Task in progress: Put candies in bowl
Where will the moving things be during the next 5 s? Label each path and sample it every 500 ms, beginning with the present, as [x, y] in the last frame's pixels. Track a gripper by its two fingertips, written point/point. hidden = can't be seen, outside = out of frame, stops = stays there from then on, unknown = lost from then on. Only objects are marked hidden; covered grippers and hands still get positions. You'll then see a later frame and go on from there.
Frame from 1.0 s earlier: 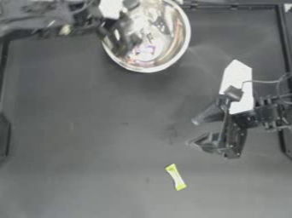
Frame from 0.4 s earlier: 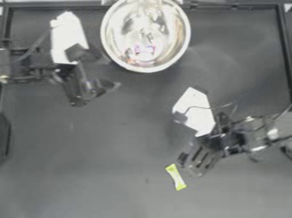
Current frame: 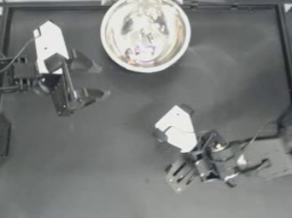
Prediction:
green and white wrapped candy: [176, 177] [176, 177] hidden hidden hidden hidden [167, 149] [164, 104] [158, 72] [153, 40] [149, 26]
left gripper: [102, 70]/[110, 92] [102, 78]/[109, 101] [102, 81]/[109, 104] [101, 82]/[109, 104] [101, 83]/[108, 105] [100, 84]/[108, 106] [99, 86]/[107, 107] [99, 87]/[106, 108] [100, 88]/[107, 109] stops
right gripper: [184, 155]/[171, 173] [182, 164]/[167, 179] [181, 169]/[168, 180] [180, 172]/[170, 179] [177, 175]/[173, 177] [175, 169]/[171, 172] [169, 147]/[166, 150] [165, 102]/[162, 106] [159, 70]/[156, 74] [154, 38]/[151, 42] [152, 19]/[145, 26]

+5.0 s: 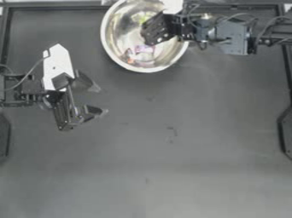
green and white wrapped candy: [149, 24] [152, 42] stops
left gripper: [100, 90]/[108, 111] [100, 90]/[108, 111] [100, 87]/[106, 109] [97, 87]/[103, 110] [98, 91]/[103, 115] [92, 93]/[97, 118] [86, 94]/[90, 119] [81, 95]/[83, 120] [76, 95]/[78, 121] [71, 95]/[72, 121] [64, 95]/[65, 121]
right gripper: [152, 20]/[146, 26] [152, 12]/[140, 27] [162, 42]/[149, 61] [174, 63]/[164, 84] [187, 79]/[180, 103] [203, 83]/[198, 109] [208, 86]/[204, 112] [213, 88]/[210, 115] [220, 87]/[217, 114] [222, 85]/[219, 113] [228, 83]/[225, 110]

